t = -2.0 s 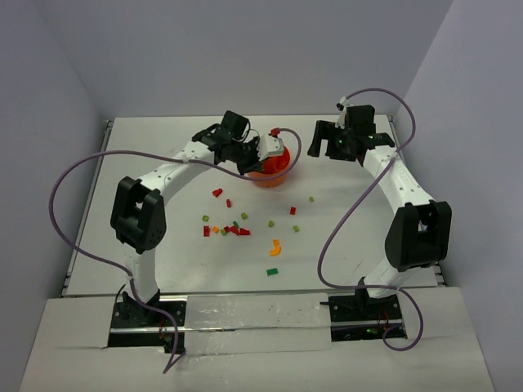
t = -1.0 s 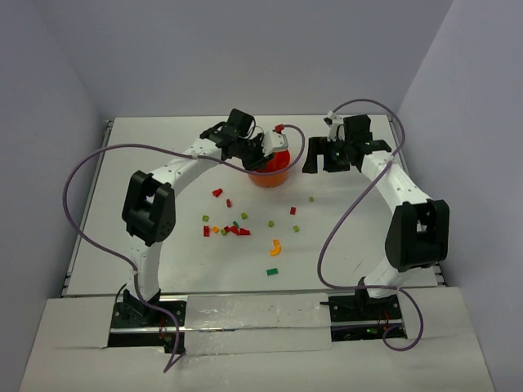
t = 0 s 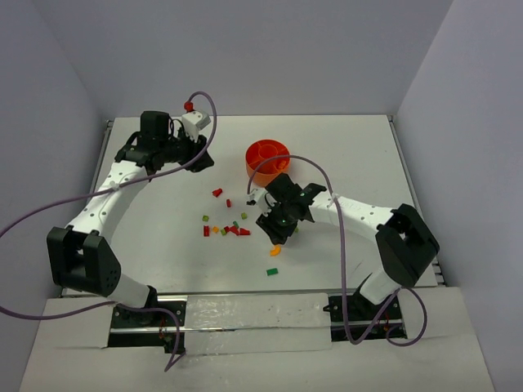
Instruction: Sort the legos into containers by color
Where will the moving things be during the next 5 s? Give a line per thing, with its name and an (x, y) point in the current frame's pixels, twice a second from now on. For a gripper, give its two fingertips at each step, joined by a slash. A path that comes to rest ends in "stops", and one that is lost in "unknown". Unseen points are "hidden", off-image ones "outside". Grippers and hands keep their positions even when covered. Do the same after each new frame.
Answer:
robot's left gripper: (208, 158)/(214, 162) (208, 156)/(213, 161) (208, 157)/(213, 161) (208, 157)/(213, 161) (207, 157)/(213, 162) (207, 160)/(213, 165) (207, 160)/(213, 165) (209, 162)/(215, 168) (252, 211)/(256, 220) (268, 267)/(269, 276) (272, 268)/(273, 278)
robot's right gripper: (273, 242)/(279, 233) (274, 248)/(282, 239) (270, 246)/(277, 240) (273, 244)/(277, 239) (273, 235)/(277, 231) (279, 160)/(284, 157) (279, 161)/(284, 159) (277, 163)/(291, 156) (278, 158)/(300, 148) (316, 155)/(343, 151) (322, 160)/(348, 156)

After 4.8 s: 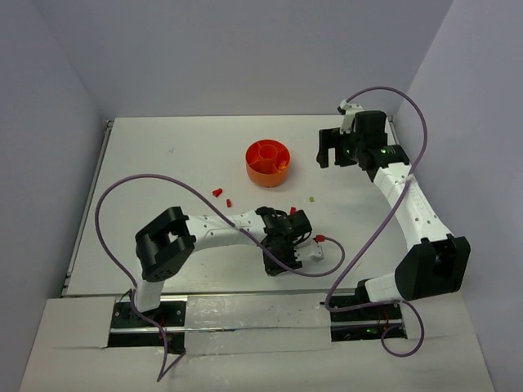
robot's left gripper: (273, 265)/(274, 275) (271, 268)/(272, 277) (271, 269)/(271, 272) (265, 208)/(267, 211) (245, 162)/(248, 164) (257, 157)/(260, 159) (262, 161)/(264, 162) (258, 159)/(269, 165) (253, 157)/(265, 163) (206, 152)/(217, 157) (198, 159)/(210, 164)
robot's right gripper: (318, 158)/(345, 154) (323, 160)/(350, 156) (323, 162)/(349, 158) (319, 162)/(344, 158) (312, 167)/(335, 164) (308, 170)/(331, 166) (309, 175)/(331, 169) (303, 187)/(323, 178) (289, 213)/(299, 201) (273, 245)/(274, 227) (273, 260)/(267, 242)

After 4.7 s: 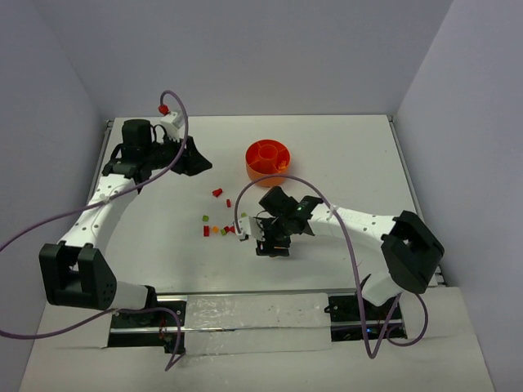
robot's left gripper: (201, 160)/(212, 164) (197, 159)/(209, 164) (196, 159)/(208, 164) (194, 160)/(206, 164) (193, 161)/(205, 164) (192, 161)/(205, 164) (191, 174)/(203, 180) (211, 232)/(213, 243) (218, 224)/(217, 235) (236, 204)/(237, 214) (238, 218)/(239, 226)
robot's right gripper: (271, 256)/(268, 237) (276, 261)/(271, 248) (275, 255)/(273, 251) (288, 162)/(290, 159) (283, 158)/(285, 157) (281, 152)/(286, 150) (276, 153)/(290, 151) (284, 140)/(302, 136) (287, 151)/(306, 147) stops

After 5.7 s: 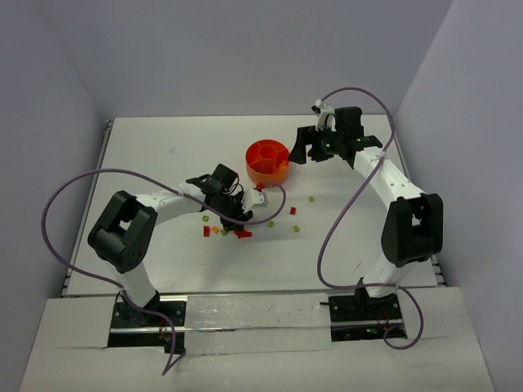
robot's left gripper: (241, 221)/(243, 230) (236, 224)/(238, 236) (233, 234)/(234, 247) (234, 232)/(235, 246) (235, 235)/(236, 249) (237, 236)/(238, 244) (236, 233)/(237, 241) (236, 223)/(237, 231) stops
robot's right gripper: (289, 158)/(307, 154) (289, 161)/(307, 157) (289, 164)/(307, 160) (289, 165)/(307, 161) (289, 166)/(306, 162) (289, 166)/(306, 162) (283, 176)/(298, 173) (252, 208)/(259, 207) (241, 215)/(245, 214) (239, 218)/(242, 218) (240, 218)/(240, 218)

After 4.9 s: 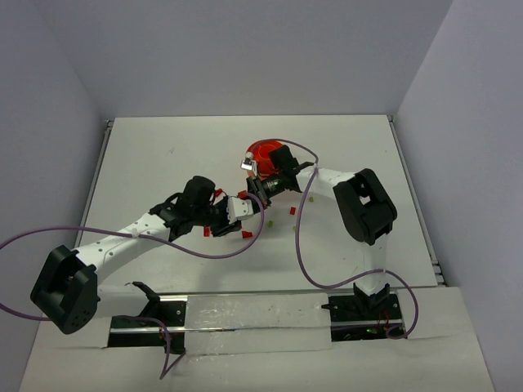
robot's left gripper: (238, 220)/(240, 228) (237, 224)/(238, 233) (238, 226)/(239, 234) (233, 201)/(238, 215) (211, 195)/(219, 207) (207, 210)/(214, 223) (206, 213)/(212, 227) stops
robot's right gripper: (239, 218)/(239, 218) (250, 207)/(251, 207) (264, 170)/(264, 170) (268, 161)/(268, 161) (263, 165)/(263, 165) (265, 167)/(266, 167) (265, 167)/(268, 166) (262, 170)/(269, 166) (263, 169)/(270, 165) (266, 166)/(270, 164) (262, 164)/(270, 159)

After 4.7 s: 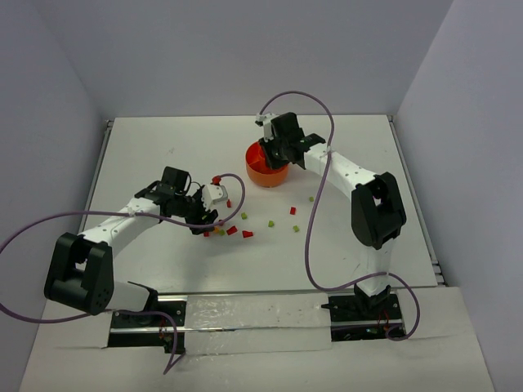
robot's left gripper: (209, 214)/(214, 229) (209, 214)/(214, 228) (212, 214)/(216, 229) (213, 221)/(215, 235) (217, 228)/(217, 239) (215, 232)/(215, 237) (242, 169)/(244, 174) (282, 150)/(284, 154) (284, 154)/(287, 158) (282, 152)/(286, 159) (280, 145)/(285, 152)
robot's right gripper: (266, 165)/(269, 164) (262, 163)/(270, 159) (258, 166)/(270, 160) (263, 160)/(279, 152) (272, 157)/(288, 151) (275, 158)/(291, 152) (293, 149)/(317, 146) (310, 147)/(333, 146) (311, 147)/(334, 146) (310, 148)/(333, 147) (312, 159)/(333, 158)

